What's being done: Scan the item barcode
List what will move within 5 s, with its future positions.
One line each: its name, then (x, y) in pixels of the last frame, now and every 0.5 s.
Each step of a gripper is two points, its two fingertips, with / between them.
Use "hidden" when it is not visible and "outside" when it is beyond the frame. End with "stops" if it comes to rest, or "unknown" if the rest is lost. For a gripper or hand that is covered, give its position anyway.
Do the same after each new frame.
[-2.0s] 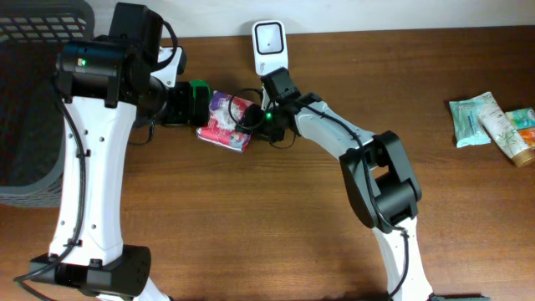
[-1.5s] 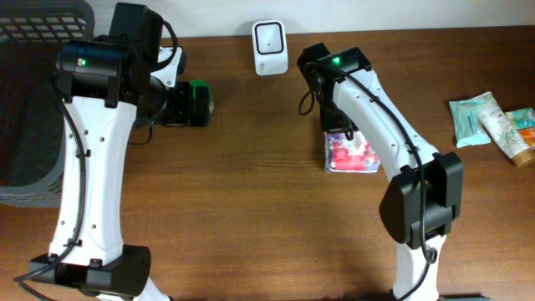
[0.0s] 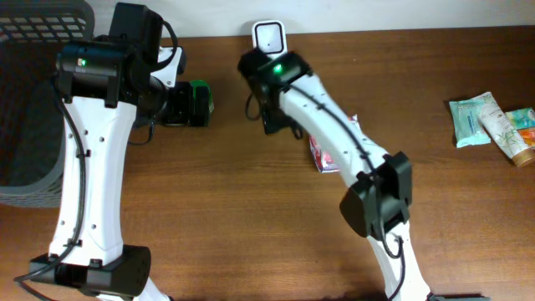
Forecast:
purple and red packet: (336, 145) (323, 142) (293, 136) (288, 136) (300, 129) (306, 116) (296, 98) (286, 80) (287, 70) (333, 89) (332, 127)
robot's right gripper: (282, 125)/(319, 119) (348, 150)/(363, 157) (297, 124)/(315, 128) (316, 138)/(326, 140) (308, 145)/(326, 158) (323, 111)/(337, 127) (310, 122)/(311, 123) (308, 67)/(309, 67) (310, 68)/(311, 68) (342, 78)/(342, 78) (348, 137)/(361, 133)

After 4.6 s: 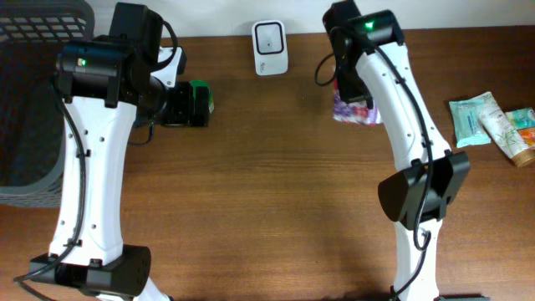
purple and red packet: (358, 100) (323, 137) (316, 142) (285, 48) (269, 39) (370, 71) (495, 105) (499, 107) stops
robot's left gripper: (157, 118)/(207, 116) (157, 118)/(207, 116) (157, 118)/(207, 116) (157, 118)/(207, 116) (157, 118)/(207, 116) (158, 118)/(207, 116) (157, 118)/(207, 116) (157, 118)/(207, 116) (159, 106)/(209, 104) (170, 71)/(211, 71) (186, 96)/(217, 94)
robot's right gripper: (373, 98)/(374, 97) (295, 137)/(328, 128) (336, 135)/(356, 137) (295, 59)/(295, 59) (267, 57)/(267, 57) (431, 84)/(431, 84) (498, 62)/(514, 101) (333, 75)/(370, 84) (438, 79)/(471, 103) stops

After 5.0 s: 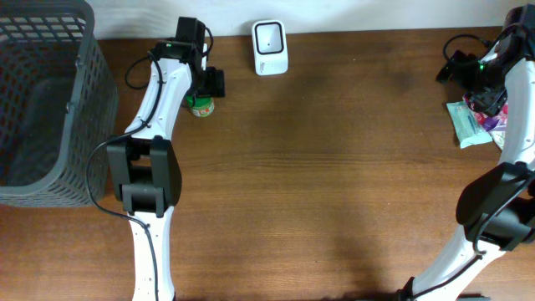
small jar with green lid: (200, 99) (241, 95) (291, 121) (323, 140) (323, 140) (323, 140) (322, 138) (301, 135) (295, 137) (296, 139) (305, 146)
robot's left gripper: (186, 94)/(217, 92) (204, 86)/(227, 83) (309, 130)/(344, 144) (208, 75)/(251, 74) (158, 81)/(199, 73) stops
robot's right gripper: (438, 79)/(471, 104) (438, 79)/(471, 104) (438, 79)/(471, 103) (438, 79)/(471, 103) (430, 71)/(460, 96) (326, 106)/(345, 142) (321, 119)/(330, 149) (318, 120)/(333, 145) (293, 107)/(324, 116) (279, 130)/(307, 142) (291, 152)/(317, 144)

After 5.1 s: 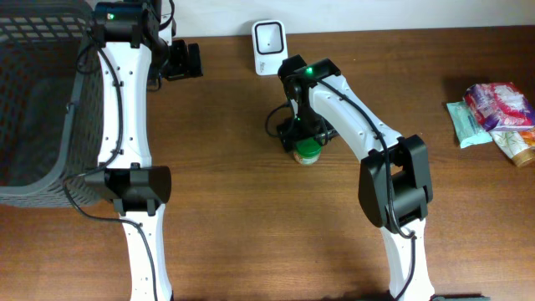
small jar with green lid: (307, 147) (303, 150) (303, 149) (300, 132) (303, 145) (302, 150) (302, 155) (307, 157) (310, 158) stops
robot's right gripper: (290, 152)/(325, 140) (289, 142)/(315, 167) (296, 141)/(315, 154) (291, 141)/(310, 129) (292, 137)/(330, 145) (287, 132)/(320, 151) (289, 140)/(324, 156) (292, 150)/(312, 149) (303, 149)/(339, 164) (297, 142)/(331, 161) (299, 153)/(327, 177)

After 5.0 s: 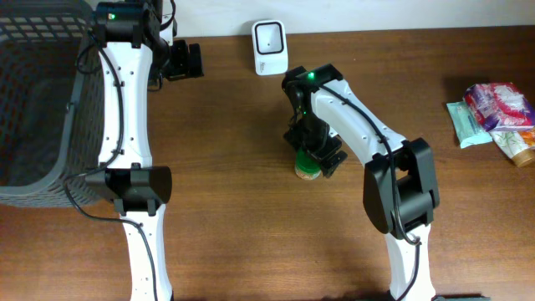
small jar with green lid: (309, 161) (309, 161) (309, 162) (309, 163) (311, 166) (313, 140) (313, 142) (316, 143) (316, 141) (314, 137) (313, 136)
robot's right gripper: (299, 153)/(327, 177) (298, 144)/(330, 140) (290, 168)/(327, 159) (298, 149)/(326, 173) (303, 159)/(320, 177) (303, 144)/(326, 139) (299, 133)/(337, 143) (302, 125)/(327, 152) (309, 134)/(329, 155) (297, 135)/(331, 135) (295, 127)/(330, 139)

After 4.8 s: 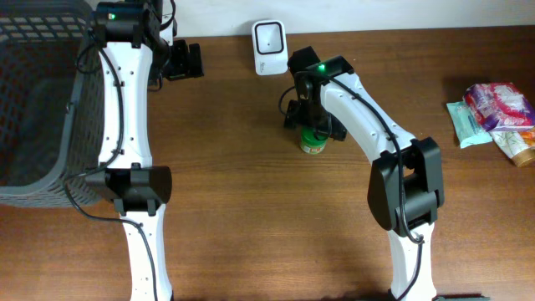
small jar with green lid: (313, 136) (313, 136) (310, 136) (309, 110) (313, 127) (310, 96) hidden hidden (517, 134) (506, 149) (497, 159)
robot's right gripper: (296, 130)/(332, 138) (303, 130)/(334, 141) (296, 136)/(321, 145) (299, 104)/(321, 110) (298, 135)/(335, 140) (306, 134)/(327, 136) (272, 1)/(293, 7) (287, 26)/(308, 28) (457, 80)/(477, 93) (500, 142)/(521, 162) (496, 122)/(528, 158)

